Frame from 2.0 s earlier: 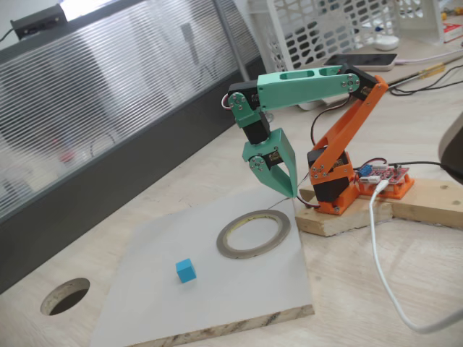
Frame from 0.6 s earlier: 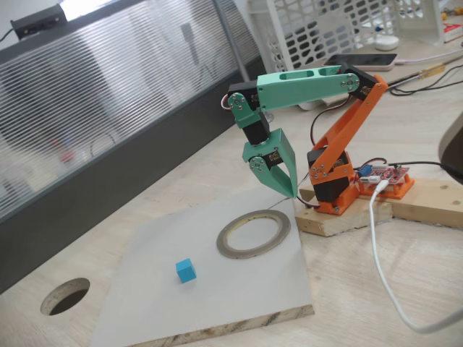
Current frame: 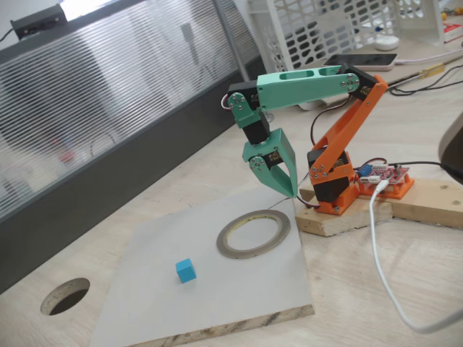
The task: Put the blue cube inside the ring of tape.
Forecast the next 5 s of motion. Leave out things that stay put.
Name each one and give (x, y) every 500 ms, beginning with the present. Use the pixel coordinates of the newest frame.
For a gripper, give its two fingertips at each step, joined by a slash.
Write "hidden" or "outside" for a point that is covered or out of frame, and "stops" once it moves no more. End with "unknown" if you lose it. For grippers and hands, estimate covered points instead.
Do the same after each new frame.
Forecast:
green robot gripper: (293, 198)/(296, 197) (264, 189)/(266, 187) (252, 192)/(255, 191) (249, 205)/(252, 203) (230, 221)/(233, 220) (189, 242)/(192, 240) (171, 251)/(173, 249) (168, 252)/(171, 250) (163, 253)/(168, 251) (154, 254)/(178, 247) (148, 252)/(202, 237)

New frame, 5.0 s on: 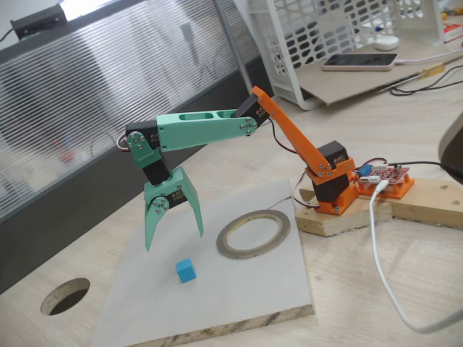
green robot gripper: (148, 252)/(202, 237) (148, 252)/(202, 237) (148, 252)/(202, 237) (155, 261)/(207, 244) (161, 270)/(212, 250) (168, 279)/(217, 256) (175, 285)/(222, 261) (166, 291)/(215, 270) (158, 293)/(208, 275) (143, 289)/(196, 278) (159, 288)/(196, 278)

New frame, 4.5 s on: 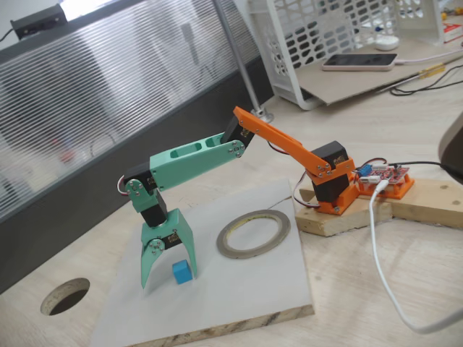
blue cube: (182, 272) (183, 271) (184, 271) (186, 270) (187, 270) (177, 249) (186, 221) (213, 207) (245, 201) (260, 203) (265, 217)
green robot gripper: (143, 289)/(196, 278) (159, 288)/(196, 278) (174, 286)/(196, 278) (181, 285)/(198, 277) (182, 284)/(199, 277) (170, 262)/(188, 256) (179, 232)/(196, 229) (208, 218)/(223, 215) (240, 212)/(256, 209) (254, 213)/(270, 210) (258, 228)/(274, 225)

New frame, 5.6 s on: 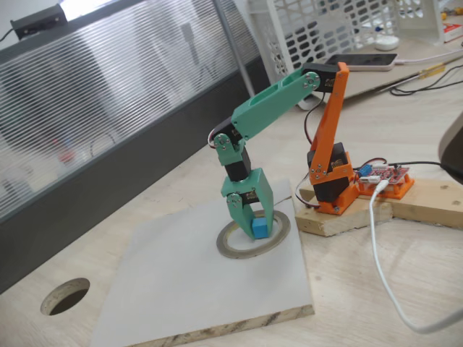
blue cube: (260, 228) (259, 228) (259, 228) (259, 228) (259, 228) (259, 228) (257, 229) (257, 229) (256, 229) (254, 230) (250, 230)
green robot gripper: (253, 240)/(270, 236) (252, 239)/(269, 236) (253, 240)/(269, 236) (253, 240)/(270, 236) (253, 240)/(270, 236) (250, 240)/(269, 236) (235, 241)/(268, 236) (235, 241)/(268, 236) (234, 241)/(267, 235) (229, 238)/(262, 233) (228, 230)/(261, 226)

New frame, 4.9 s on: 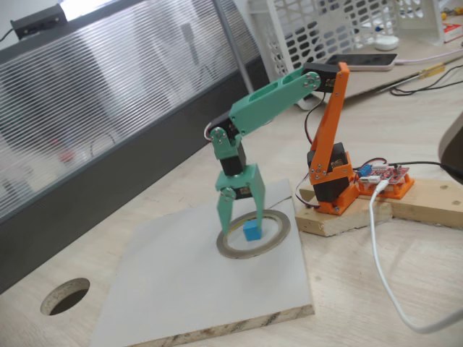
green robot gripper: (225, 236)/(259, 232) (238, 208)/(271, 201) (242, 208)/(274, 199) (247, 207)/(278, 197) (259, 202)/(281, 195) (273, 196)/(284, 192) (283, 193)/(288, 191) (288, 192)/(293, 190) (294, 191)/(298, 190) (295, 192)/(299, 191) (293, 195)/(296, 193)

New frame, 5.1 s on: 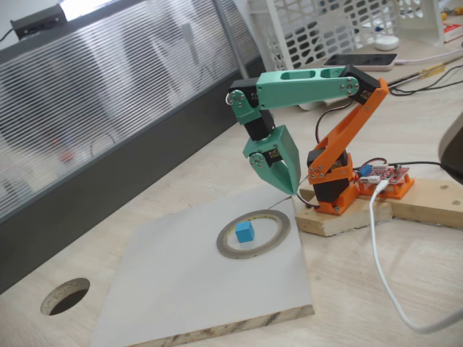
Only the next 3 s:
green robot gripper: (293, 195)/(296, 194) (295, 199)/(298, 197) (298, 205)/(302, 203) stops

